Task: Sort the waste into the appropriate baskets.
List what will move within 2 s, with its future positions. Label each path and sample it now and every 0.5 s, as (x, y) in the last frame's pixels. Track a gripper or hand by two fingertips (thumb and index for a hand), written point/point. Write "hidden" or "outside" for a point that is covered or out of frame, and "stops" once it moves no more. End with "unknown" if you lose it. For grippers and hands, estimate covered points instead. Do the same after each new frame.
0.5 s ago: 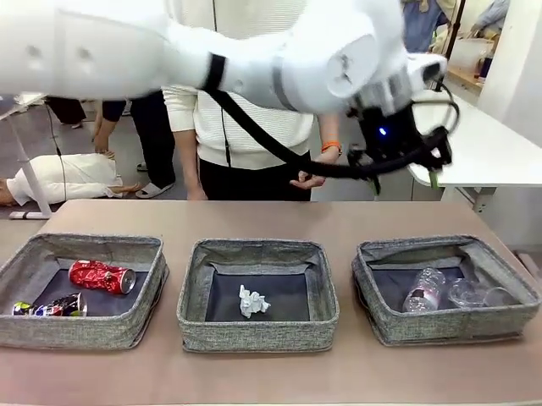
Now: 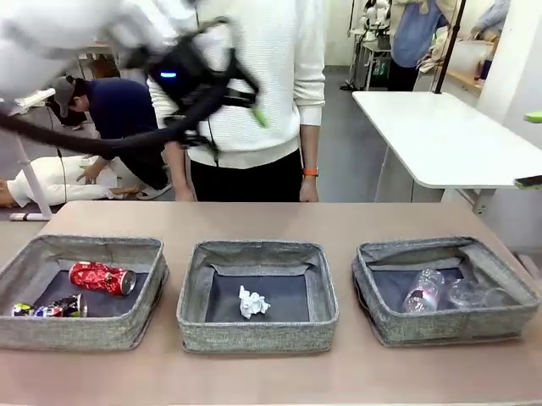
mannequin in white clothes: (72, 179) (72, 172) (74, 157) (78, 113) (93, 51)
hand on the left: (196, 214)/(189, 228) (192, 211)/(185, 225) (200, 211)/(192, 225) (211, 213)/(203, 227) (216, 214)/(208, 228)
hand on the right: (300, 211)/(307, 225) (296, 211)/(302, 225) (298, 211)/(304, 225) (305, 214)/(311, 228) (310, 216)/(315, 229)
robot's left gripper: (264, 123)/(222, 152) (107, 152)/(93, 192) (61, 174)/(64, 216) stops
robot's right gripper: (522, 180)/(530, 118) (451, 168)/(456, 103) (440, 153)/(441, 87) stops

